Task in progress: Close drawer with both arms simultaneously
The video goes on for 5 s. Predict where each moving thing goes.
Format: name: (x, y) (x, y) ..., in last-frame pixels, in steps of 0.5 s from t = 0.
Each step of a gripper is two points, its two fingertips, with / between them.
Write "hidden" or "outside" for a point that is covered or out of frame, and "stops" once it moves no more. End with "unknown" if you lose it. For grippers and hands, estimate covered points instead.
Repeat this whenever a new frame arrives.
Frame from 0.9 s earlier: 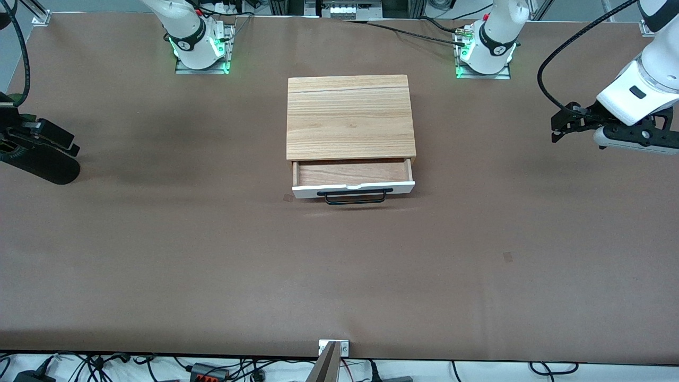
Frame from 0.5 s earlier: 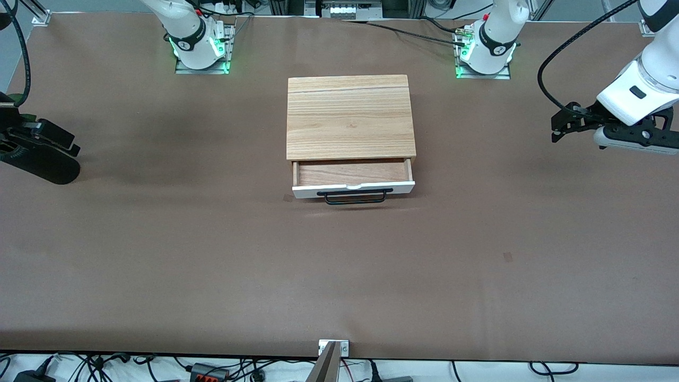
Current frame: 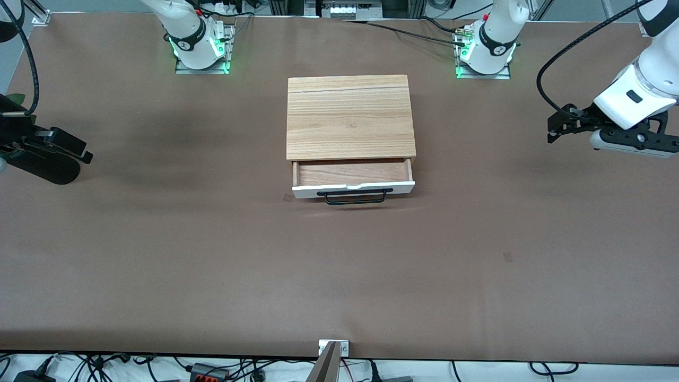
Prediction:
white drawer with black handle: (352, 180) (352, 180) (352, 180) (352, 180) (352, 180) (352, 180) (352, 180) (351, 175) (351, 171) (350, 168) (350, 165)
robot's left gripper: (550, 139)/(592, 146) (540, 124)/(579, 131) (499, 147)/(532, 156) (453, 195)/(478, 201) (411, 209)/(434, 216) (393, 201)/(414, 208) (388, 197)/(405, 203) (387, 193)/(404, 200) (379, 174)/(395, 181) (379, 166)/(395, 173) (379, 163)/(395, 170)
robot's right gripper: (51, 155)/(89, 160) (68, 159)/(101, 163) (107, 183)/(135, 186) (183, 214)/(201, 219) (252, 219)/(276, 225) (260, 216)/(284, 220) (270, 195)/(295, 198) (275, 183)/(301, 184) (279, 173)/(305, 173) (282, 168)/(308, 169) (282, 164)/(308, 164)

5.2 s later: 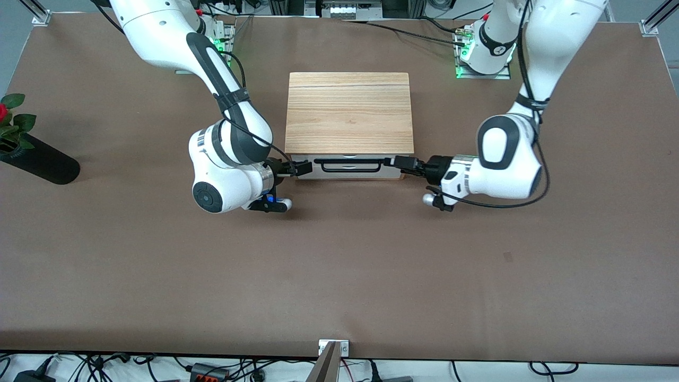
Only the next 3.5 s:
robot's left gripper: (384, 162)/(400, 169) (421, 167)/(444, 178) (478, 168)/(513, 179) (527, 153)/(568, 161) (532, 140)/(574, 146) (548, 137)/(590, 141) stops
robot's right gripper: (281, 162)/(307, 163) (275, 171)/(302, 171) (233, 199)/(262, 200) (169, 211)/(206, 214) (112, 200)/(151, 204) (81, 196)/(121, 201) (53, 175)/(94, 182) (71, 134)/(112, 138)

